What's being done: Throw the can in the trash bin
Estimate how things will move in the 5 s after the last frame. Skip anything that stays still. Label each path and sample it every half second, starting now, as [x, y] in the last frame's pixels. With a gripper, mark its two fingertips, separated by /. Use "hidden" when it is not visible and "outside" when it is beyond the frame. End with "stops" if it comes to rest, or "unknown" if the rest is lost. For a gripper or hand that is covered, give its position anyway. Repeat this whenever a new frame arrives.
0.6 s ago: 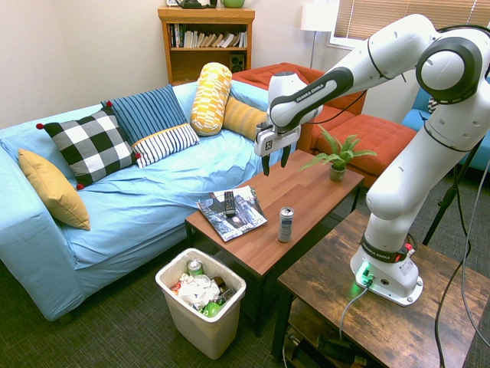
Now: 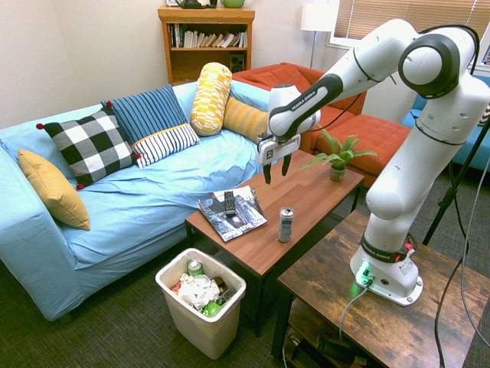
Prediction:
silver drink can: [286, 225] [286, 225] [286, 225] [286, 225] [286, 225] [286, 224] [286, 224] [267, 214] [241, 207] [209, 234] [196, 253]
robot gripper: [268, 184]/[284, 176] [269, 197]/[285, 188] [271, 209]/[286, 200] [276, 222]/[291, 212] [281, 227]/[295, 217] [282, 227]/[295, 217] [283, 225]/[293, 216] [264, 215]/[274, 206] [238, 209]/[247, 199] [205, 238]/[214, 227] [193, 255]/[201, 243]

